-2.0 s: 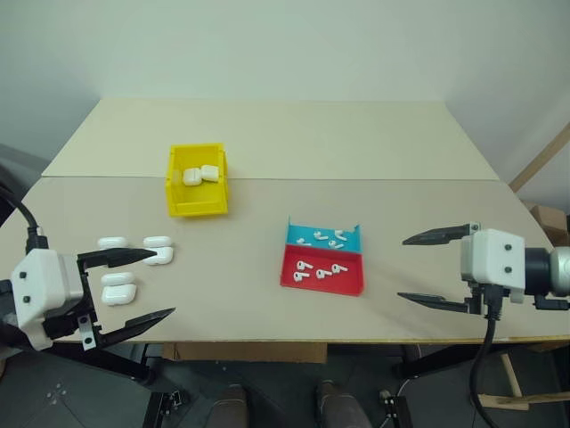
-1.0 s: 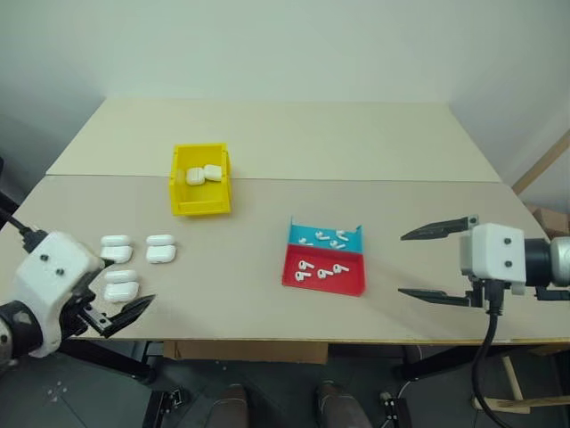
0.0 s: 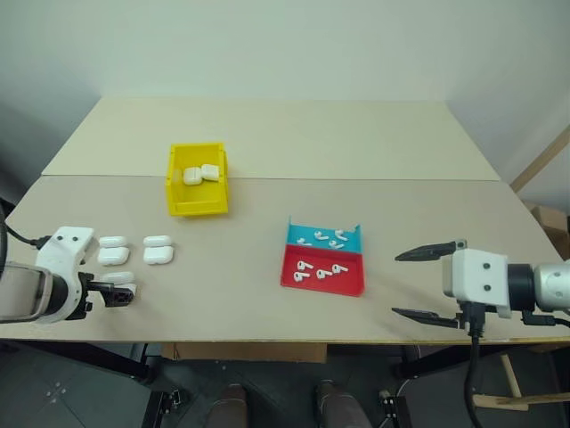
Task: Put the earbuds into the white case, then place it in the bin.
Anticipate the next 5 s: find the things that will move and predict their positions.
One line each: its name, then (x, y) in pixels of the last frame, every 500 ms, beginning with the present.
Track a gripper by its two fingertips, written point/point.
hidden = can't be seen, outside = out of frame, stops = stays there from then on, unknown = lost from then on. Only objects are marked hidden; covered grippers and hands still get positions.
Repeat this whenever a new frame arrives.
white earbud charging case: (120, 287) (120, 287) (126, 283) (128, 282) (132, 279) (208, 224) (233, 228) (235, 254) (237, 277) (236, 283) (238, 285)
left gripper: (90, 269)/(131, 296) (100, 280)/(137, 289) (108, 284)/(147, 290) (112, 284)/(150, 287) (116, 283)/(150, 285) (199, 227)/(226, 239) (225, 224)/(252, 246) (229, 242)/(255, 277) (233, 260)/(255, 303) (233, 264)/(256, 309) (234, 266)/(256, 311)
right gripper: (395, 259)/(391, 309) (398, 259)/(393, 310) (399, 262)/(395, 312) (401, 261)/(395, 312) (402, 262)/(397, 312) (406, 239)/(398, 288) (379, 231)/(375, 279) (357, 242)/(359, 282) (342, 251)/(348, 277) (336, 256)/(343, 275) (335, 260)/(341, 275)

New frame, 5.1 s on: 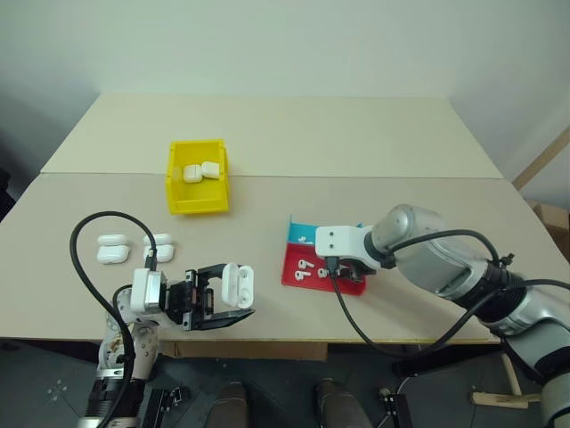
white earbud charging case: (238, 285) (237, 288) (238, 288) (242, 284) (256, 271) (271, 258) (277, 253) stops
white earbud: (340, 268) (340, 268) hidden hidden hidden (350, 185) (329, 202) (298, 217) (285, 229) (284, 235) (284, 239)
left gripper: (234, 267)/(256, 311) (233, 269)/(254, 313) (234, 269)/(255, 312) (238, 265)/(258, 308) (252, 253)/(272, 298) (265, 240)/(286, 288) (271, 235)/(293, 284) stops
right gripper: (335, 261)/(341, 275) (336, 264)/(341, 273) (338, 265)/(340, 272) (339, 257)/(341, 264) (343, 222)/(342, 233) (347, 186)/(343, 202) (326, 189)/(323, 209) (295, 204)/(292, 225) (281, 217)/(281, 238) (280, 222)/(279, 244) (281, 223)/(280, 249)

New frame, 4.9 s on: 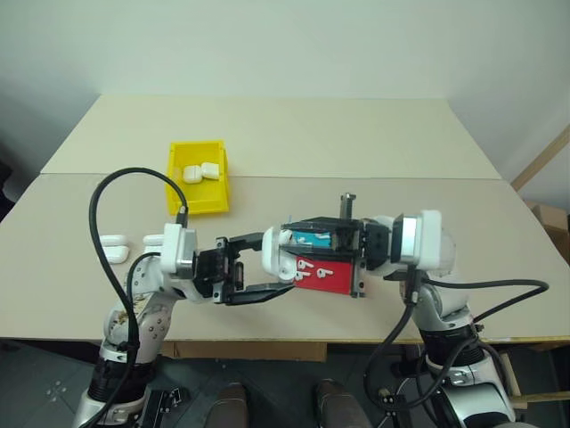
white earbud charging case: (280, 254) (279, 256) (259, 283) (253, 289) (256, 290) (259, 289) (260, 287) (261, 285) (266, 274) (289, 241) (304, 236)
white earbud: (284, 238) (286, 243) (265, 272) (258, 278) (262, 279) (265, 278) (265, 276) (266, 274) (271, 262) (293, 230) (309, 224)
white earbud: (321, 235) (321, 235) (321, 235) (321, 235) (321, 235) hidden hidden hidden hidden (338, 151) (357, 161)
left gripper: (273, 236)/(296, 285) (273, 238)/(294, 287) (255, 265)/(273, 309) (248, 272)/(267, 313) (252, 273)/(271, 314) (255, 272)/(273, 312) (256, 270)/(275, 310) (257, 269)/(275, 308) (262, 259)/(280, 298) (282, 230)/(304, 267) (297, 224)/(321, 265)
right gripper: (281, 226)/(280, 247) (284, 215)/(282, 258) (326, 178)/(319, 206) (328, 212)/(326, 227) (318, 223)/(319, 236) (316, 227)/(319, 239) (316, 229)/(320, 238) (316, 230)/(321, 238) (320, 214)/(322, 221) (338, 147)/(332, 159) (358, 152)/(348, 169)

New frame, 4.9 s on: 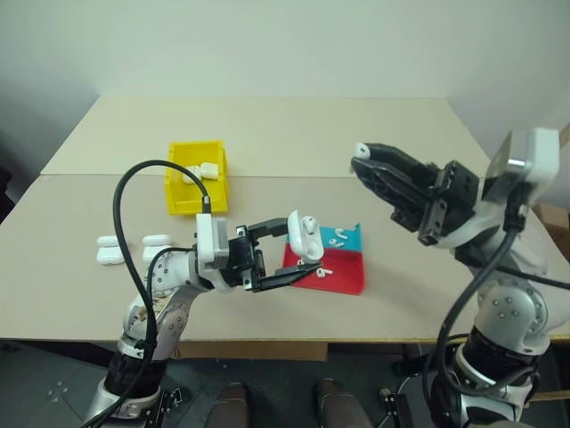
white earbud charging case: (305, 236) (300, 234) (298, 232) (298, 231) (297, 232) (297, 233) (297, 232) (296, 233) (303, 225) (305, 227) (308, 229)
white earbud: (361, 153) (340, 193) (322, 224) (310, 231) (305, 234) (303, 237) (303, 241) (304, 241) (310, 235) (313, 236) (315, 238)
left gripper: (298, 224)/(322, 265) (293, 223)/(318, 263) (290, 221)/(315, 261) (291, 219)/(315, 260) (290, 219)/(314, 260) (289, 221)/(313, 261) (289, 219)/(313, 259) (289, 220)/(313, 259) (297, 214)/(318, 250) (299, 215)/(320, 251) (301, 217)/(322, 252)
right gripper: (362, 144)/(352, 160) (340, 185)/(332, 203) (320, 215)/(315, 234) (309, 222)/(303, 242) (306, 225)/(300, 244) (303, 228)/(298, 247) (301, 228)/(294, 254) (336, 199)/(327, 224) (302, 185)/(300, 191) (290, 197)/(290, 203) (281, 209)/(282, 214)

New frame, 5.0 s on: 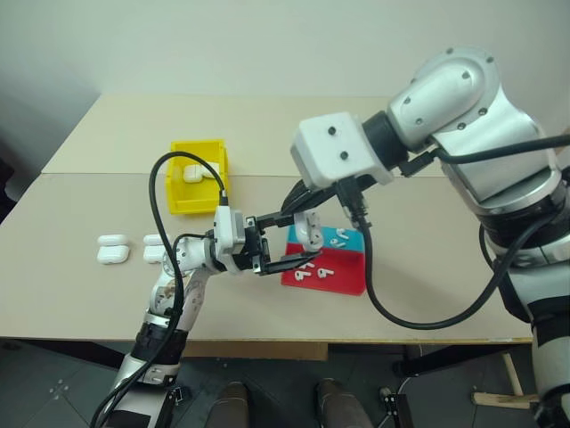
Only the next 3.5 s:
white earbud charging case: (308, 229) (311, 230) (309, 222) (254, 157) (198, 145) (206, 181) (211, 191) (213, 193)
left gripper: (301, 217)/(322, 252) (304, 216)/(322, 252) (301, 208)/(320, 247) (240, 152)/(271, 173) (187, 144)/(212, 155) (191, 176)/(218, 179) (203, 195)/(229, 210) (214, 210)/(237, 241)
right gripper: (281, 209)/(282, 214) (299, 206)/(301, 210) (302, 143)/(300, 148) (353, 185)/(352, 189) (372, 200)/(372, 203) (372, 204)/(373, 207) (381, 227)/(381, 231) (393, 256)/(392, 260)

